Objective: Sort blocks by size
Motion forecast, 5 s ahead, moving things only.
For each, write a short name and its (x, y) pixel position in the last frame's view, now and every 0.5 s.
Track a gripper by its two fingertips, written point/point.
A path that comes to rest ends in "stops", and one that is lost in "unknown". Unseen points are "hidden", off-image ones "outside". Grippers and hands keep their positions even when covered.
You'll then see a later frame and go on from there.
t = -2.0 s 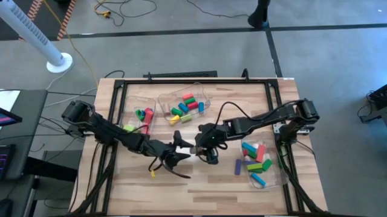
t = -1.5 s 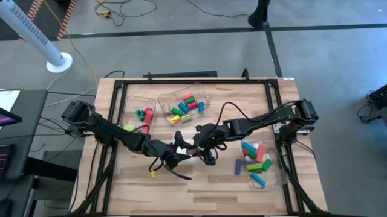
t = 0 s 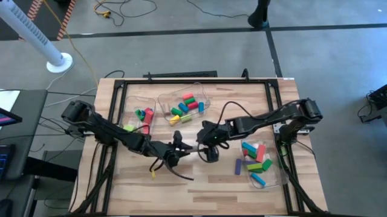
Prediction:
natural wood block: (192, 150) (184, 133) (176, 116) (172, 112) (171, 113) (171, 114) (171, 114) (172, 114) (172, 115) hidden (172, 115)
robot's left gripper: (192, 149)/(190, 153) (185, 119)/(185, 124) (178, 104)/(179, 109) (173, 102)/(174, 107) (172, 102)/(174, 107) (173, 101)/(174, 107) (176, 100)/(178, 107) (179, 104)/(181, 112) (181, 108)/(182, 116) (182, 113)/(183, 122) (182, 115)/(182, 124)
robot's right gripper: (197, 152)/(196, 142) (207, 157)/(205, 146) (212, 166)/(209, 155) (212, 165)/(209, 154) (211, 165)/(209, 154) (218, 166)/(216, 155) (230, 170)/(230, 159) (240, 169)/(240, 159) (239, 168)/(239, 158) (240, 169)/(240, 159) (223, 169)/(222, 158)

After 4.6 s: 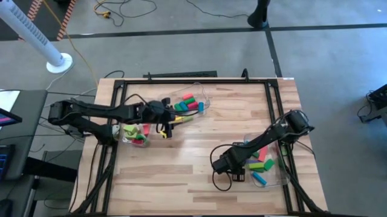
robot's left gripper: (182, 114)/(183, 122) (182, 116)/(182, 124) (181, 121)/(181, 129) (181, 124)/(181, 133) (181, 125)/(180, 134) (181, 125)/(180, 134) (181, 125)/(181, 134) (181, 128)/(180, 136) (181, 131)/(180, 139) stops
robot's right gripper: (240, 169)/(240, 159) (220, 167)/(220, 157) (222, 167)/(224, 156) (221, 167)/(226, 158) (220, 170)/(227, 164) (223, 170)/(227, 164) (221, 171)/(225, 166) (218, 165)/(220, 160) (221, 150)/(223, 144) (235, 146)/(238, 140) (250, 145)/(254, 139)

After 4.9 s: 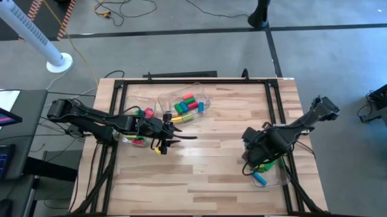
robot's left gripper: (182, 132)/(181, 141) (182, 132)/(181, 141) (181, 132)/(180, 141) (182, 132)/(180, 141) (181, 130)/(179, 138) (172, 122)/(171, 131) (166, 121)/(165, 130) (161, 122)/(160, 132) (156, 117)/(156, 126) (153, 114)/(154, 123) (152, 111)/(153, 119)
robot's right gripper: (250, 144)/(254, 138) (253, 149)/(257, 144) (252, 149)/(258, 141) (237, 150)/(241, 141) (218, 147)/(219, 136) (215, 143)/(215, 132) (222, 138)/(222, 127) (230, 138)/(229, 127) (232, 135)/(232, 124) (238, 129)/(239, 119) (243, 125)/(244, 115)

